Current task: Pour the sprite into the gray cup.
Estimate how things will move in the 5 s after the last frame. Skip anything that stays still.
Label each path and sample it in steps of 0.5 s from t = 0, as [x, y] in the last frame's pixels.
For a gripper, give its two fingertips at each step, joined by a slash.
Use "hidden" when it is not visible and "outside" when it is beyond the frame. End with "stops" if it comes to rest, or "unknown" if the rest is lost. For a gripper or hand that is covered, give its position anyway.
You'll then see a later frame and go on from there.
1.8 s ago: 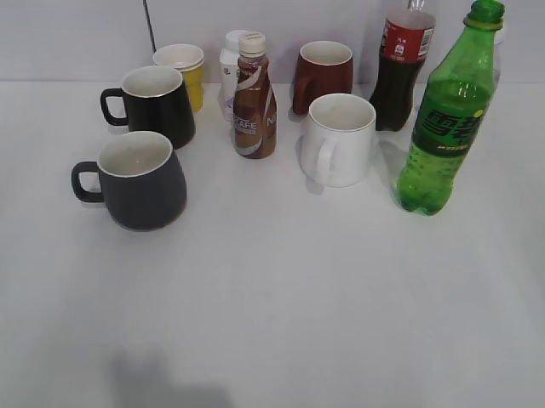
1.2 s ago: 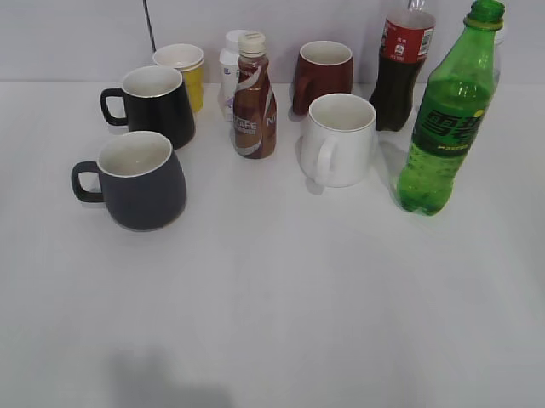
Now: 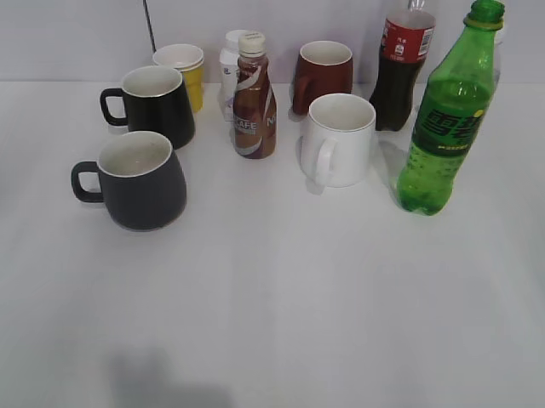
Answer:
gray mug: [135, 180] [135, 180] [135, 180] [135, 180] [144, 179] [133, 135] [137, 135] [143, 136] [170, 157] [209, 175] [230, 183]
green Sprite bottle: [448, 116] [448, 116] [448, 116] [448, 116] [448, 116] [448, 116] [449, 115] [450, 114] [440, 113] [395, 80] [368, 69]
robot's left gripper: outside outside [23, 180]/[50, 191] [59, 170]/[84, 180] [103, 157]/[107, 159] [85, 111]/[90, 113] [88, 88]/[93, 91] [89, 88]/[93, 91] [130, 115]/[134, 118] [193, 130]/[197, 134] [189, 123]/[193, 128]
robot's right gripper: outside outside outside outside outside outside outside [452, 161]/[511, 153] [401, 135]/[433, 129] [365, 107]/[389, 69] [372, 95]/[380, 48]

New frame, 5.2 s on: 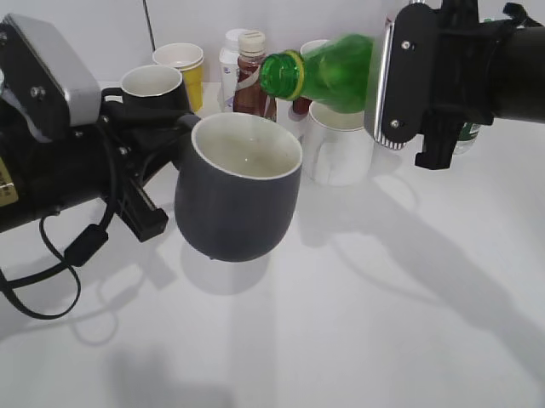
gray mug: [231, 184] [245, 198] [245, 198] [245, 198] [245, 200] [245, 197] [220, 152] [180, 159] [149, 166] [148, 175] [148, 175]
green Sprite bottle: [366, 74] [368, 73] [365, 60] [364, 57] [364, 55] [366, 67] [385, 47] [420, 58] [445, 66] [446, 65] [487, 44]
robot's left gripper: [191, 124]/[195, 129] [207, 133]/[211, 137] [207, 133]/[211, 138] [207, 133]/[211, 138] [207, 134]/[211, 139] [206, 132]/[210, 137] [166, 98]/[170, 102] [98, 111]/[103, 113] [97, 150]/[102, 152] [85, 175]/[104, 181] [52, 192]/[74, 197]
robot's right gripper: [372, 92]/[378, 45] [371, 76]/[369, 28] [367, 55]/[363, 6] [367, 49]/outside [367, 48]/outside [372, 72]/[373, 23] [351, 66]/[384, 35] [402, 96]/[438, 86] [401, 85]/[437, 75] [402, 84]/[438, 75] [443, 57]/[480, 52]

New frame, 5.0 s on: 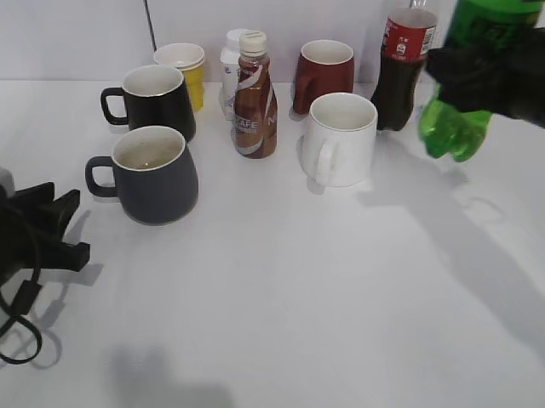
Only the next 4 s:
green Sprite bottle: [487, 44] [499, 96] [471, 124] [463, 126] stops
robot's left gripper: [52, 192]/[74, 197] [74, 205]/[95, 209] [57, 194]/[84, 197] [48, 165]/[80, 170] outside outside stops
robot's right gripper: [443, 57]/[480, 52] [446, 125]/[480, 121] [420, 141]/[465, 132] [432, 94]/[483, 82] outside outside stops

